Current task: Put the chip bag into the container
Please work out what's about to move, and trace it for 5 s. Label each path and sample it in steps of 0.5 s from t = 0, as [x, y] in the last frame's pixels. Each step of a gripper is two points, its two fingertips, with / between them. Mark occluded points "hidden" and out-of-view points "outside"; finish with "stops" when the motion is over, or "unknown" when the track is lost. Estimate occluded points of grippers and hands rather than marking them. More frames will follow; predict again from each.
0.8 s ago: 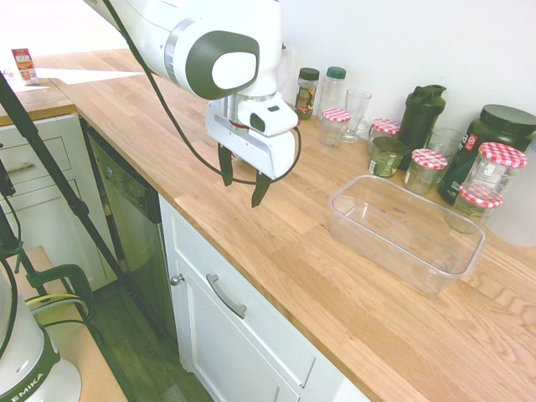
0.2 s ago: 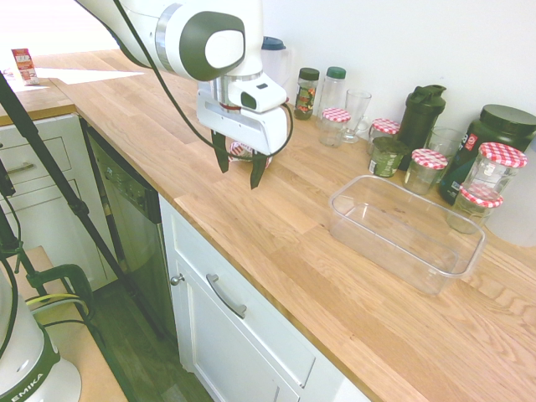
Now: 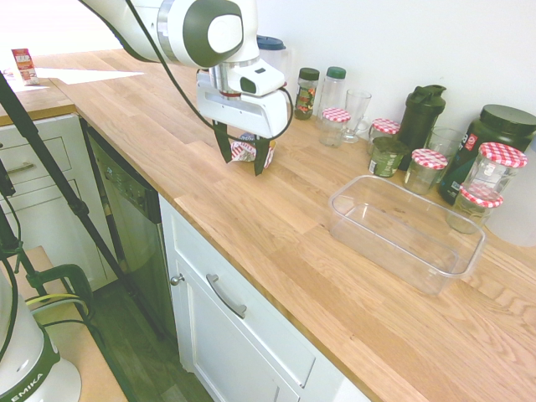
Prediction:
red and white striped chip bag: [251, 150] [251, 150] [251, 150] [251, 150] [252, 149] [249, 148] [247, 148] [245, 148] [248, 150] [253, 146] [257, 117]
gripper: [260, 170]/[232, 158] [260, 156]/[236, 142] [255, 157]/[241, 135] [257, 160]/[251, 135] [262, 169]/[259, 143] [256, 174]/[254, 147] [256, 174]/[254, 147] [256, 171]/[255, 151] [265, 165]/[264, 159] [273, 161]/[273, 160] [270, 80]/[270, 80]

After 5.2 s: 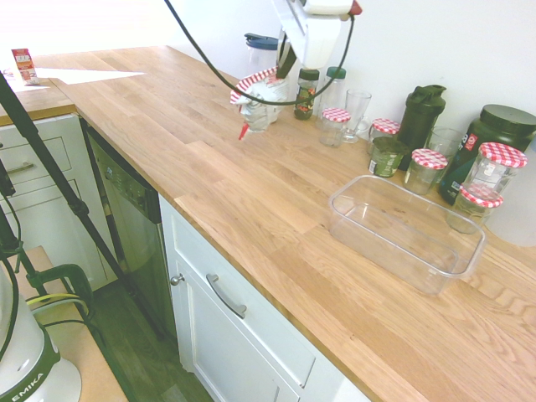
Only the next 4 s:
red and white striped chip bag: [259, 101] [313, 125] [352, 162] [363, 179] [373, 178] [391, 180] [397, 191] [396, 212] [396, 218]
gripper: [287, 77]/[287, 77] [344, 94]/[344, 94] [379, 127]/[379, 127] [392, 147]/[392, 147] [404, 150]/[404, 150] [425, 155]/[425, 155] [433, 170]/[433, 170] [426, 189]/[426, 189] [426, 199]/[426, 199]

